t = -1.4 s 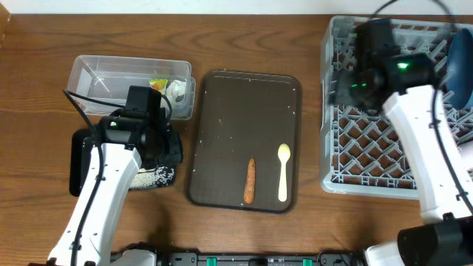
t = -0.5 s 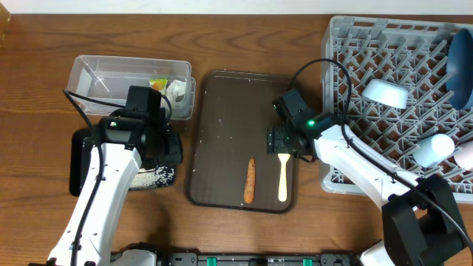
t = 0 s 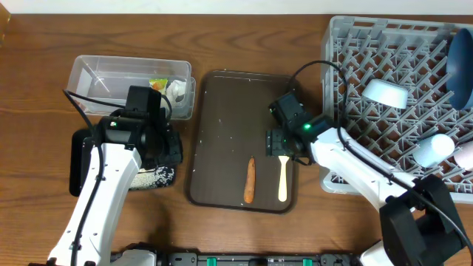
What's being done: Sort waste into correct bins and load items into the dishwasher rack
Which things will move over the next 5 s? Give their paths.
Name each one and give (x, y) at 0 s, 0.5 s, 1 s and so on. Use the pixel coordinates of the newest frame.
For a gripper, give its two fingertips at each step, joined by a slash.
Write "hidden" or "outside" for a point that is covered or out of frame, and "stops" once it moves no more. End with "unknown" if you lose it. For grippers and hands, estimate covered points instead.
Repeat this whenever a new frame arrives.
pale yellow plastic spoon: (283, 171) (284, 172) (284, 172) (285, 174) (286, 177) (293, 150) (350, 144) (354, 148) (344, 154) (336, 159) (336, 159)
robot's left gripper: (165, 157)/(179, 154) (165, 157)/(179, 154) (165, 157)/(179, 154) (165, 157)/(179, 154) (165, 157)/(179, 154) (165, 157)/(179, 154) (165, 157)/(179, 154) (165, 157)/(179, 154) (165, 157)/(179, 154) (161, 158)/(182, 154) (198, 151)/(221, 153)
robot's right gripper: (270, 145)/(297, 146) (269, 153)/(293, 154) (275, 154)/(290, 154) (278, 155)/(289, 156) (279, 158)/(288, 157) (286, 127)/(296, 126) (346, 119)/(357, 120) (349, 124)/(359, 125) (340, 127)/(359, 128) (339, 127)/(367, 129) (347, 135)/(386, 139)

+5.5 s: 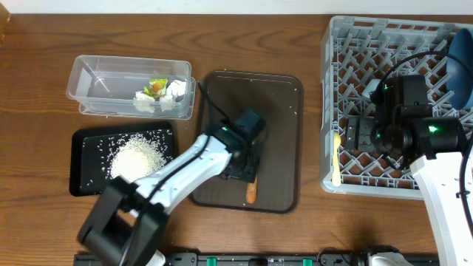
orange carrot: (252, 181) (252, 181) (252, 181) (252, 181) (252, 181) (251, 181) (213, 172) (142, 150) (119, 153) (115, 161) (116, 166)
robot's left gripper: (232, 170)/(252, 176) (241, 179)/(264, 185) (243, 182)/(266, 187) (242, 184)/(264, 189) (245, 185)/(260, 189) (248, 188)/(254, 189) (217, 176)/(224, 176) (141, 153)/(147, 150) (112, 165)/(117, 160) (117, 174)/(123, 168) (113, 176)/(124, 166)

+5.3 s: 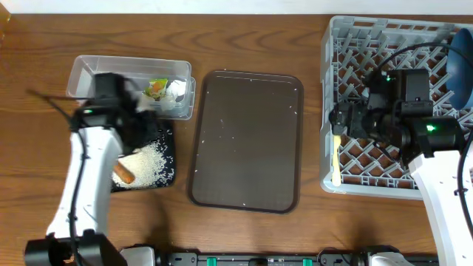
robot's left gripper: (140, 141)/(161, 131) (163, 172)/(192, 172) (142, 163)/(179, 164) (127, 176)/(168, 178) stops
robot's right gripper: (330, 116)/(368, 119) (342, 139)/(382, 146) (355, 147)/(397, 152) (365, 168)/(410, 173) (360, 187)/(404, 193) (360, 187)/(404, 193) (360, 180)/(403, 184) (358, 152)/(399, 155) (354, 146)/(394, 146) (346, 151)/(385, 150) (346, 151)/(385, 150)

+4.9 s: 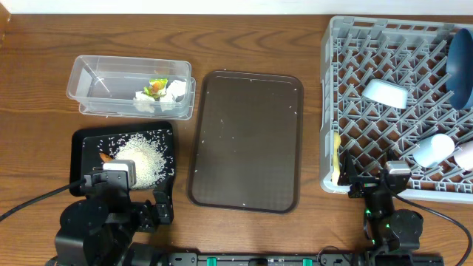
robot's left gripper: (126, 177)/(170, 178) (126, 177)/(170, 178) (126, 177)/(170, 178) (124, 189)/(167, 189) (132, 162)/(172, 162) (127, 147)/(165, 144) (135, 150)/(173, 151) (139, 150)/(177, 153) stops

